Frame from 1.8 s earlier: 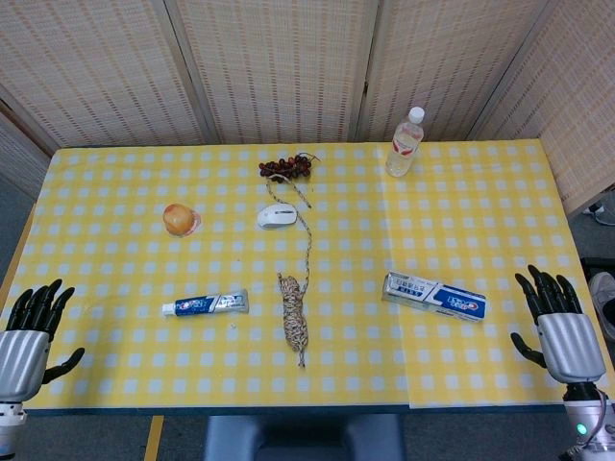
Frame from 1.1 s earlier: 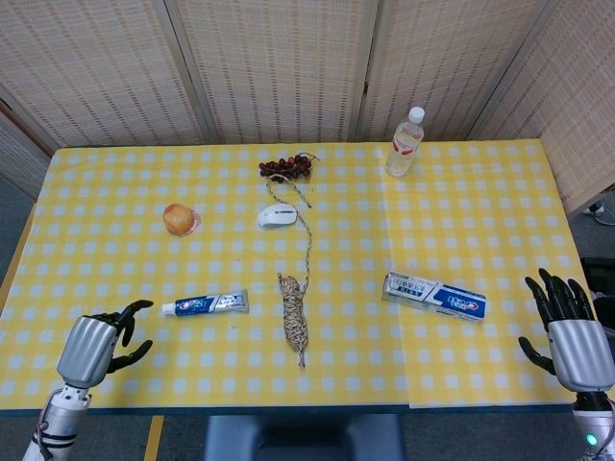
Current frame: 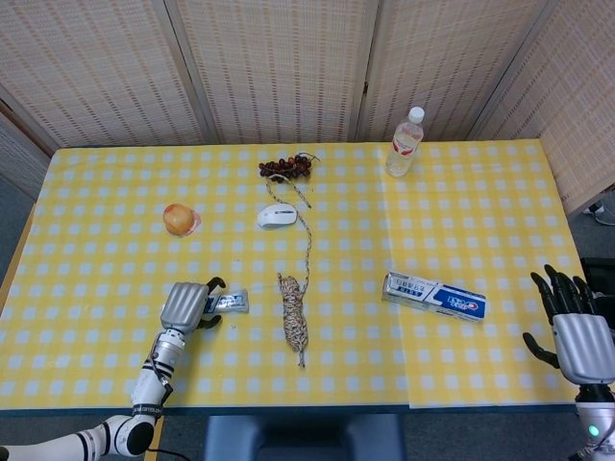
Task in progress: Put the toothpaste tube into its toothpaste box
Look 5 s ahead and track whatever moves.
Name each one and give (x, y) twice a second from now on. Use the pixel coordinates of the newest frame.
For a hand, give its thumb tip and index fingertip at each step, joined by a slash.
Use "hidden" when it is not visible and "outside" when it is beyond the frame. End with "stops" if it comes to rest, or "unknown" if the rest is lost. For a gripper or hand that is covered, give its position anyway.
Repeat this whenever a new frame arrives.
toothpaste tube: (206, 303) (207, 303) (202, 296) (207, 288) (204, 283) (196, 281) (189, 280) (190, 279) (184, 276) (183, 273) (187, 263)
toothpaste box: (434, 297) (434, 297) (434, 297) (434, 297) (432, 296) (431, 296) (430, 296) (430, 295) (428, 299) (423, 288) (401, 285)
left robot hand: (220, 317)/(224, 286) (218, 313)/(220, 290) (219, 303)/(218, 284) (216, 294)/(212, 278) (207, 288)/(200, 273) (197, 285)/(190, 269) (191, 284)/(184, 267) (192, 283)/(185, 267) (186, 279)/(179, 265) (186, 276)/(178, 261) (188, 265)/(180, 249)
right robot hand: (525, 334)/(532, 274) (528, 331)/(537, 271) (518, 332)/(525, 272) (498, 321)/(499, 264) (474, 309)/(468, 269) (459, 310)/(451, 279) (453, 322)/(447, 276) (451, 323)/(445, 271) (445, 320)/(441, 285) (437, 308)/(437, 279) (414, 305)/(416, 275)

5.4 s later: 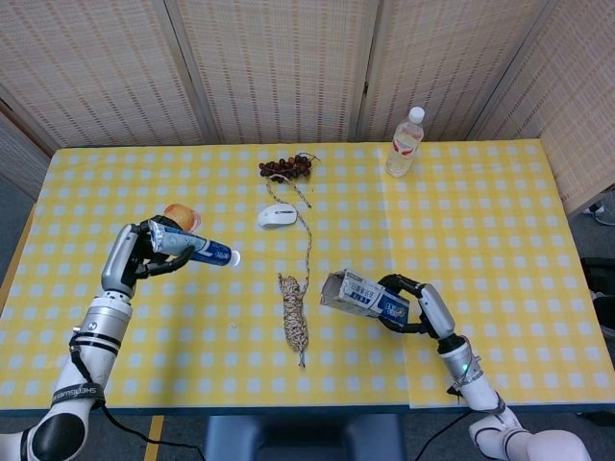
toothpaste tube: (193, 247) (215, 240) (233, 243) (241, 247) (244, 249) (242, 243) (245, 245) (252, 250) hidden hidden hidden
toothpaste box: (366, 298) (341, 292) (326, 286) (312, 284) (316, 277) (314, 277) (310, 275) (305, 272) (301, 274) (309, 273) (342, 276)
left robot hand: (192, 248)/(182, 230) (214, 240)/(204, 221) (233, 242)/(222, 222) (242, 246)/(232, 225) (245, 247)/(234, 226) (243, 241)/(231, 221) (248, 243)/(235, 224) (256, 249)/(244, 230) (269, 260)/(246, 209) (264, 257)/(230, 182) (237, 260)/(211, 187)
right robot hand: (379, 317)/(379, 283) (355, 313)/(354, 279) (339, 306)/(339, 273) (327, 306)/(327, 271) (331, 300)/(331, 265) (330, 301)/(330, 266) (326, 299)/(326, 264) (321, 297)/(321, 260) (316, 299)/(316, 261) (325, 297)/(326, 260) (358, 298)/(358, 262)

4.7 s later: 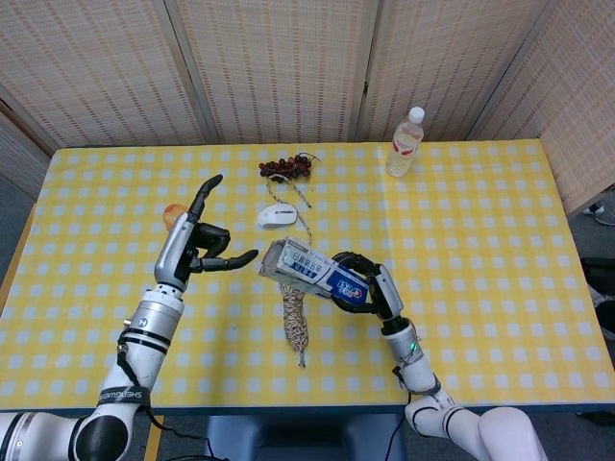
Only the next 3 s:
toothpaste box: (315, 272) (360, 279) (391, 289) (402, 298) (406, 303) stops
left robot hand: (258, 252)/(222, 177) (223, 265)/(203, 194) (211, 274)/(199, 204) (211, 275)/(200, 206) (205, 275)/(194, 206) (192, 279)/(181, 210) (106, 327)/(91, 259)
right robot hand: (332, 296)/(332, 258) (375, 299)/(374, 265) (405, 307)/(405, 276) (416, 316)/(416, 287) (421, 321)/(420, 279) (439, 319)/(439, 263) (477, 326)/(474, 267)

